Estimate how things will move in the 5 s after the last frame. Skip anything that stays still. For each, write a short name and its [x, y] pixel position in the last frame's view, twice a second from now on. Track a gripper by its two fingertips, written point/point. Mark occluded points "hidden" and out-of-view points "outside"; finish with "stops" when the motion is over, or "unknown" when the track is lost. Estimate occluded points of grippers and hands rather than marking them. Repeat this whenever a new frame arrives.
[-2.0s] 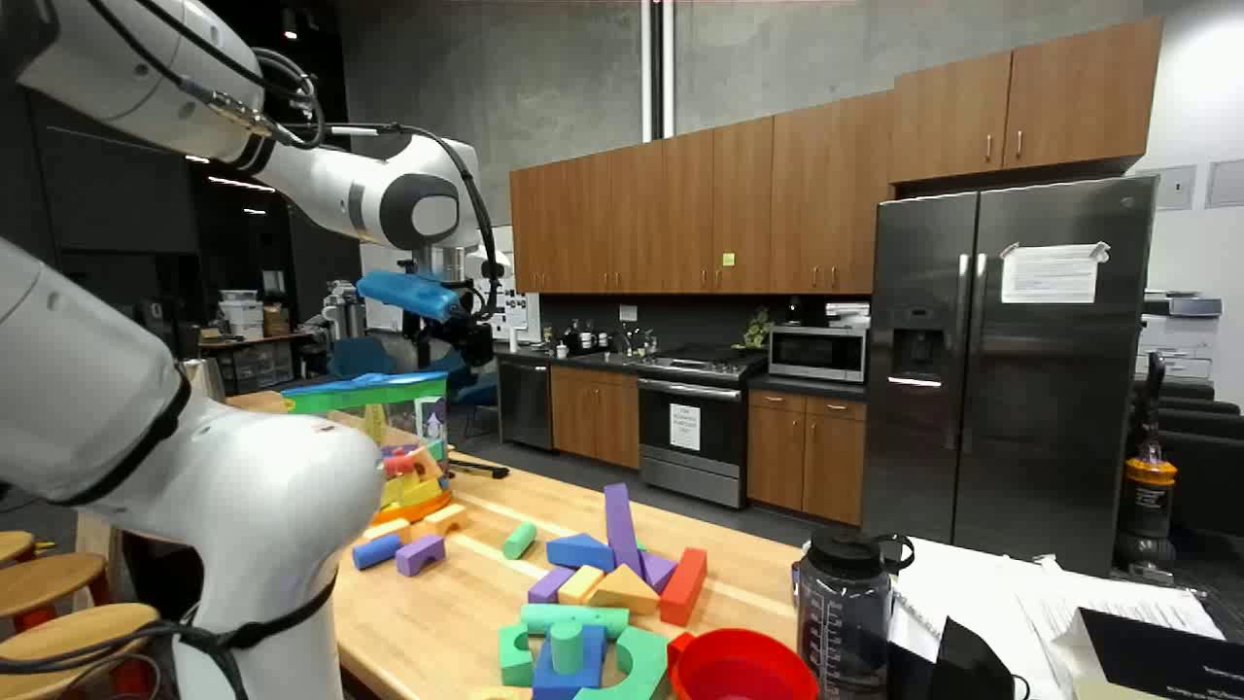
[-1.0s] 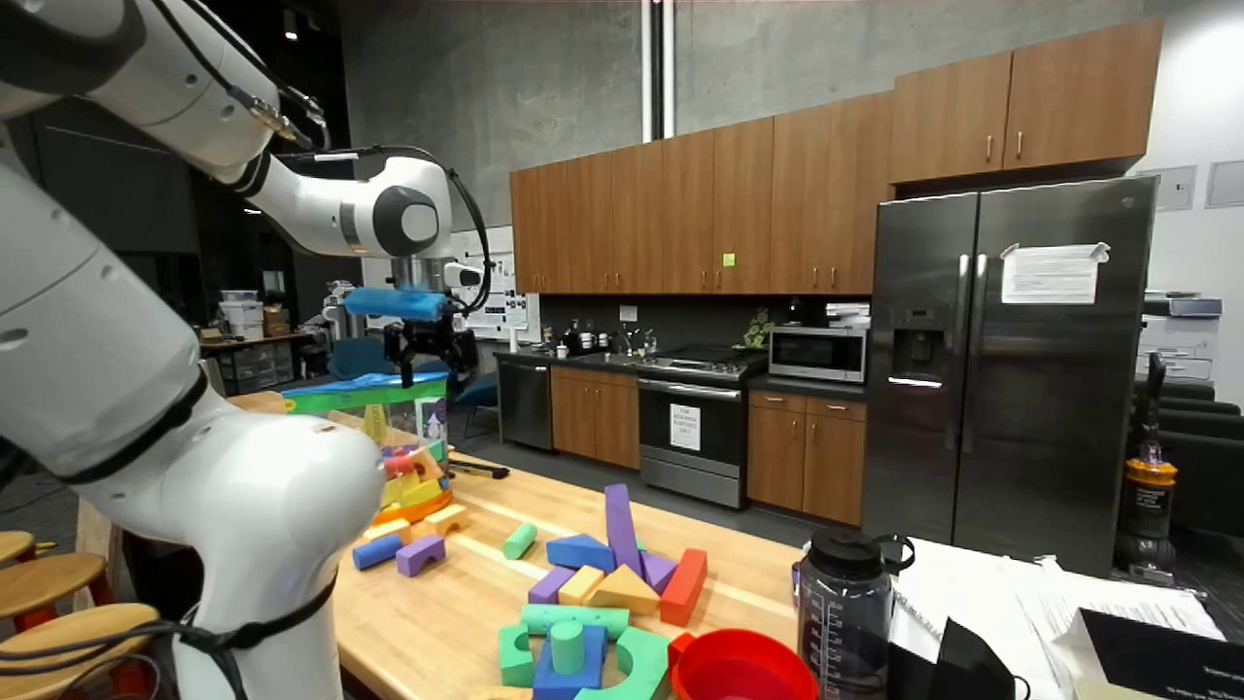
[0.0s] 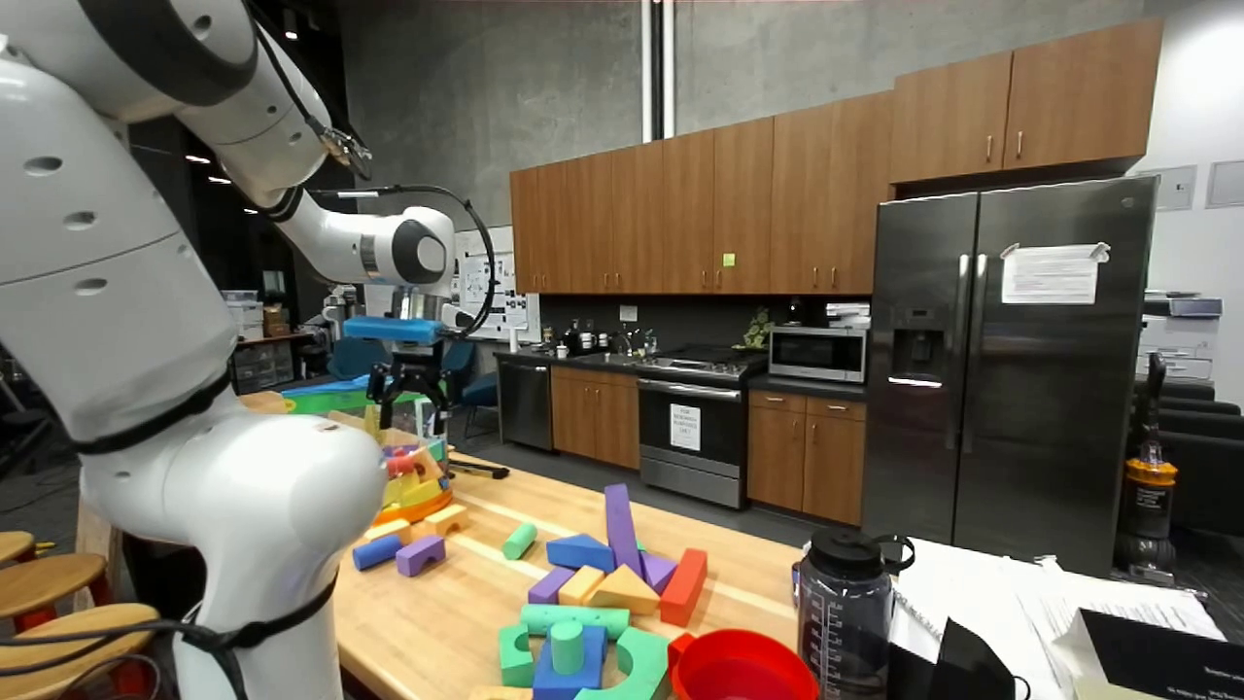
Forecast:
gripper: [437, 436]/[388, 430] [429, 440]/[378, 435] [431, 430]/[387, 421] [437, 453]/[405, 436] [404, 480]/[382, 462] [376, 472]/[357, 464] [370, 484]/[350, 480] [372, 486]/[348, 482] [381, 481]/[357, 475] [393, 484]/[371, 473] [397, 497]/[375, 485]

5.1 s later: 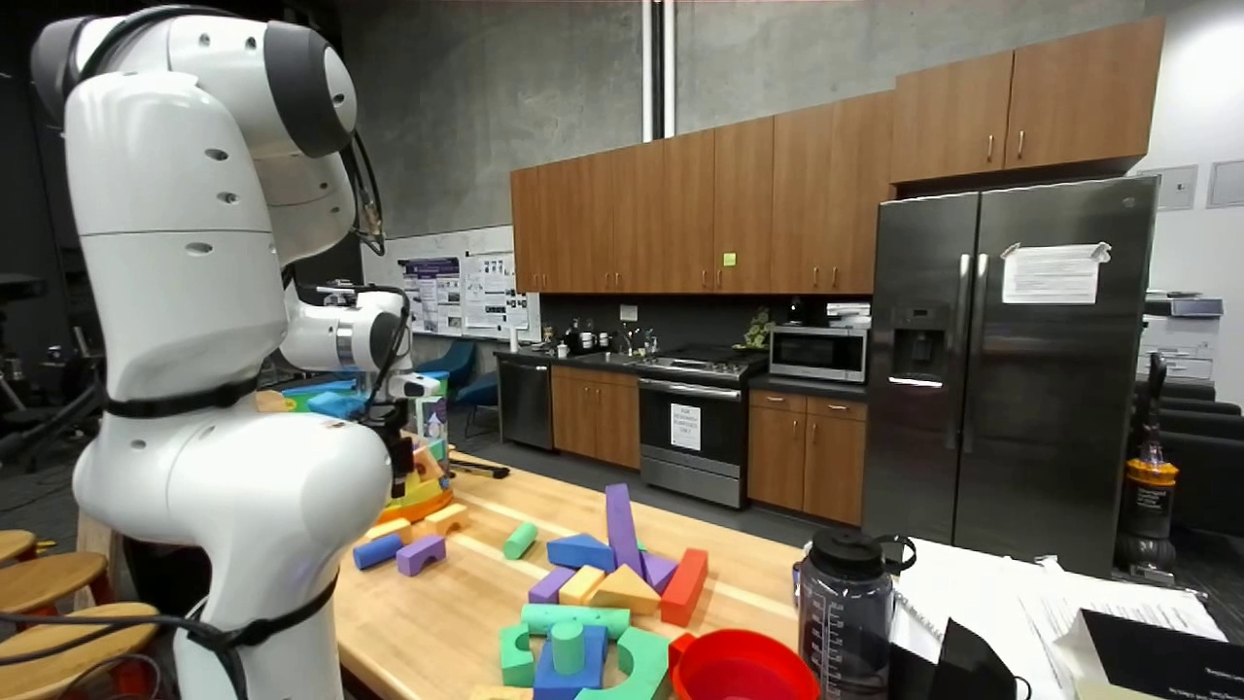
gripper: [399, 497]/[376, 485] [404, 495]/[376, 484] [409, 501]/[378, 490] [416, 510]/[387, 497] [415, 518]/[387, 504] [412, 523]/[385, 508] [413, 522]/[386, 507] [412, 522]/[384, 507] [412, 522]/[384, 507] [430, 502]/[402, 490] [458, 490]/[434, 476]

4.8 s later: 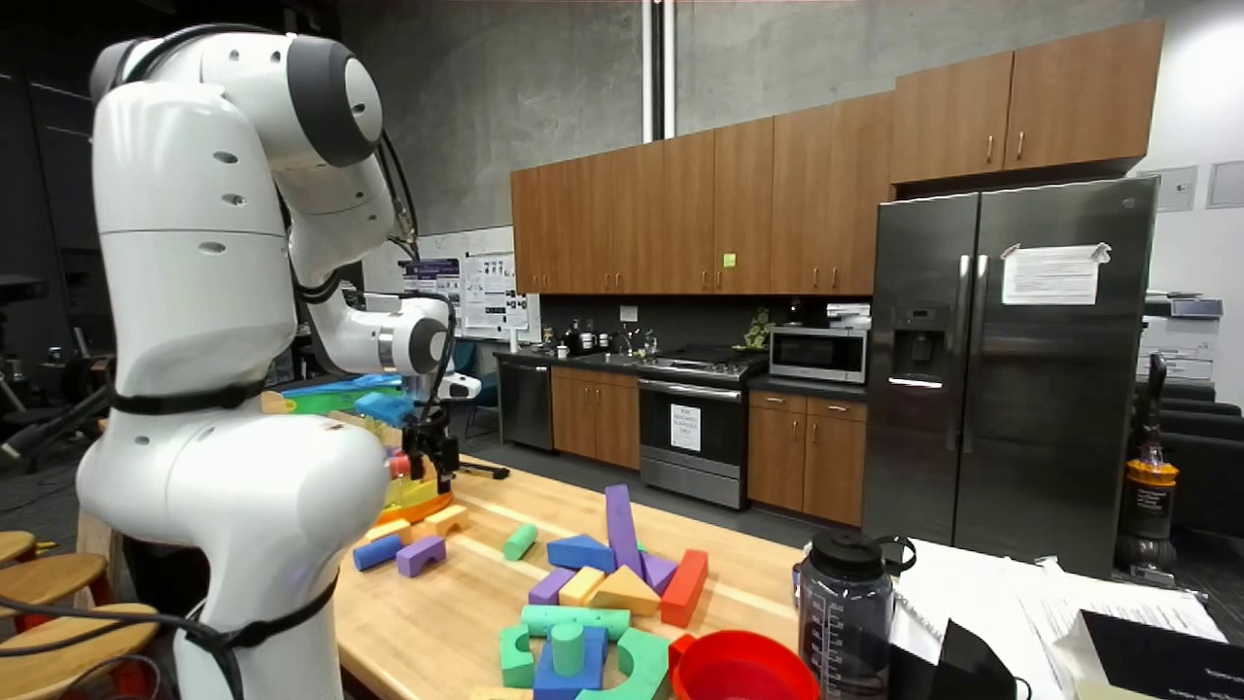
gripper: [444, 492]/[418, 479] [478, 480]/[456, 466] [545, 450]/[518, 438] [578, 441]/[539, 436] [603, 438]/[559, 437] [634, 405]/[590, 397] [623, 383]/[584, 366] [661, 377]/[621, 369] [684, 364]/[645, 357] stops

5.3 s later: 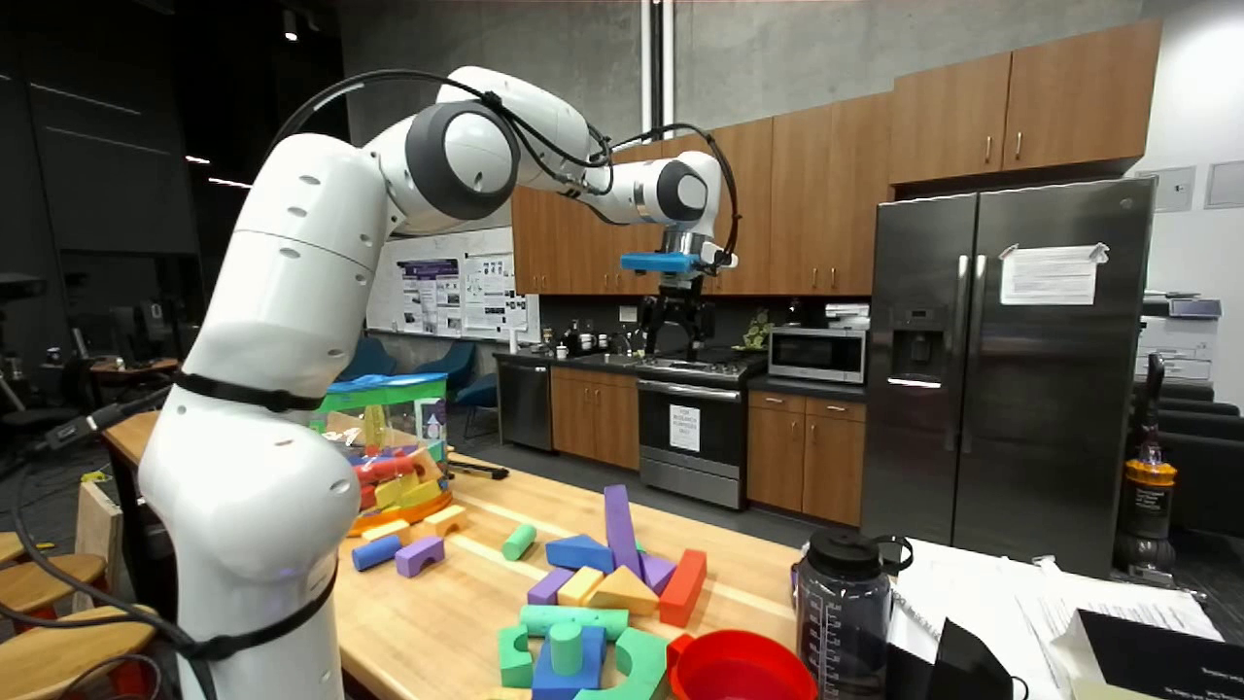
gripper: [688, 362]/[650, 354] [689, 364]/[650, 356] [726, 379]/[685, 369] [746, 427]/[700, 414] [725, 458]/[680, 441] [708, 474]/[660, 459] [709, 482]/[659, 466] [732, 493]/[686, 472] [742, 490]/[696, 469] [731, 529]/[686, 504] [723, 534]/[678, 510]

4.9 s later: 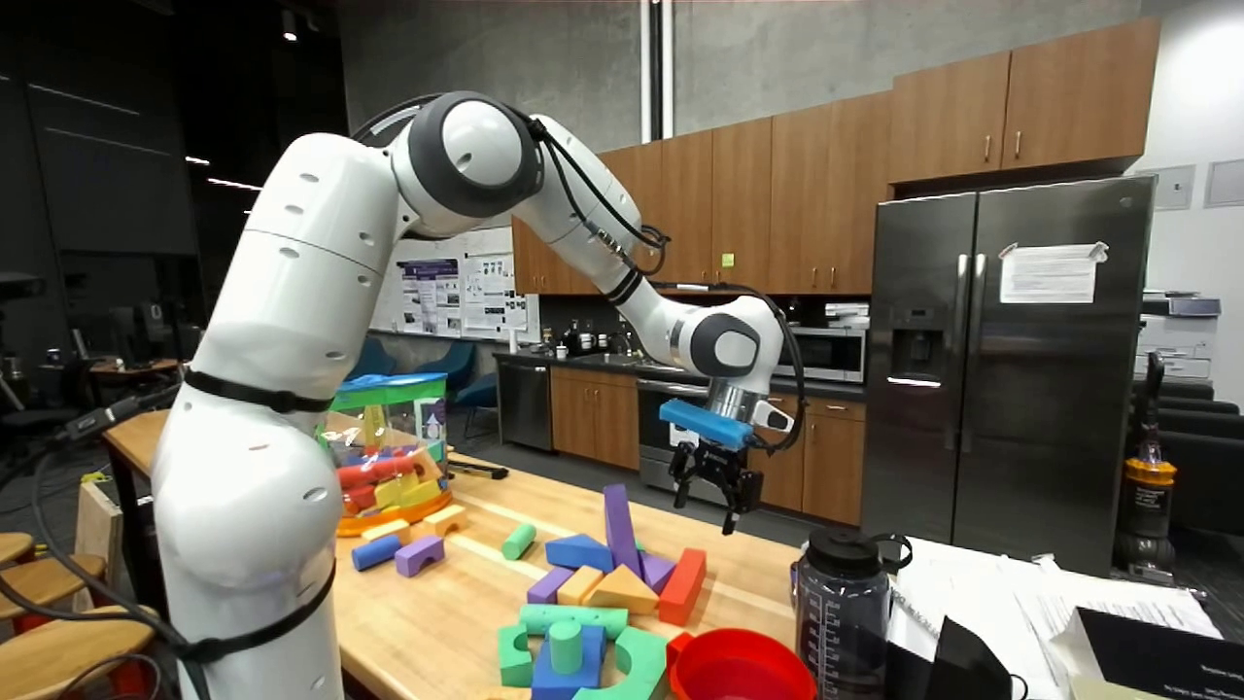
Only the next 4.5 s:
gripper: [724, 534]/[679, 509] [714, 536]/[669, 513] [712, 546]/[667, 523] [700, 549]/[653, 529] [692, 552]/[645, 533] [707, 539]/[662, 520] [689, 546]/[647, 523] [686, 559]/[644, 534] [703, 549]/[660, 528] [719, 556]/[675, 533]

